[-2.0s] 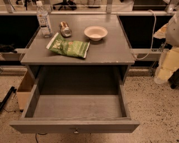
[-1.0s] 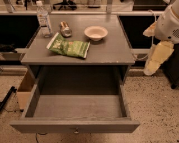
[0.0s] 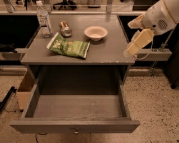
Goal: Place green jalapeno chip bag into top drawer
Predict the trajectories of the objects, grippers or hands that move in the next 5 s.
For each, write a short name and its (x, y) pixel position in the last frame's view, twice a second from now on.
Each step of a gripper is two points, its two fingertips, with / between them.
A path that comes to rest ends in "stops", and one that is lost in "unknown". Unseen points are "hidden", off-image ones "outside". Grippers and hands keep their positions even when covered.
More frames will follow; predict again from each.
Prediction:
robot gripper with yellow fingers: (126, 55)/(129, 25) (120, 54)/(127, 26) (116, 54)/(125, 27) (113, 54)/(123, 28) (105, 52)/(117, 27) (96, 49)/(109, 26) (88, 49)/(102, 28) (75, 51)/(89, 29) (70, 52)/(84, 30) (66, 54)/(81, 32) (63, 55)/(77, 34)

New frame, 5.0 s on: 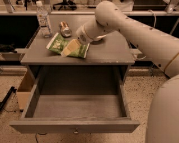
green jalapeno chip bag: (68, 47) (68, 47) (68, 47) (68, 48) (68, 48) (68, 48) (70, 49) (82, 50) (96, 52) (108, 53) (111, 56)
robot gripper with yellow fingers: (63, 55)/(77, 34) (57, 56)/(70, 36) (58, 55)/(69, 37) (59, 52)/(66, 41) (61, 49)/(63, 45) (61, 48)/(63, 45) (63, 49)/(65, 45) (74, 49)/(77, 45) (89, 49)/(91, 44) (101, 49)/(104, 44) (105, 51)/(107, 46)

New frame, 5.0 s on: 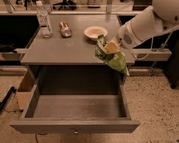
green jalapeno chip bag: (111, 56) (108, 66) (100, 79) (98, 83) (95, 88) (92, 91) (92, 92) (92, 92) (92, 91) (92, 91) (91, 93)
robot gripper with yellow fingers: (105, 51)/(107, 46) (101, 62)/(103, 57) (92, 75)/(95, 71) (90, 80)/(93, 76) (88, 85)/(91, 81) (86, 88)/(88, 84) (86, 89)/(88, 85) (86, 88)/(88, 84) (86, 87)/(88, 84) (85, 88)/(88, 84) (84, 90)/(86, 86)

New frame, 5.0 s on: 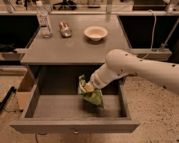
green jalapeno chip bag: (91, 93) (91, 97) (91, 101) (91, 101) (91, 101) (89, 103) (86, 104) stops
robot gripper with yellow fingers: (84, 90)/(86, 86) (84, 95)/(86, 91) (84, 99)/(86, 95) (84, 99)/(86, 95) (84, 99)/(86, 95) (79, 105)/(88, 91) (77, 107)/(91, 87) (81, 104)/(96, 84) (88, 100)/(105, 79) (95, 96)/(114, 75) (107, 86)/(130, 66)

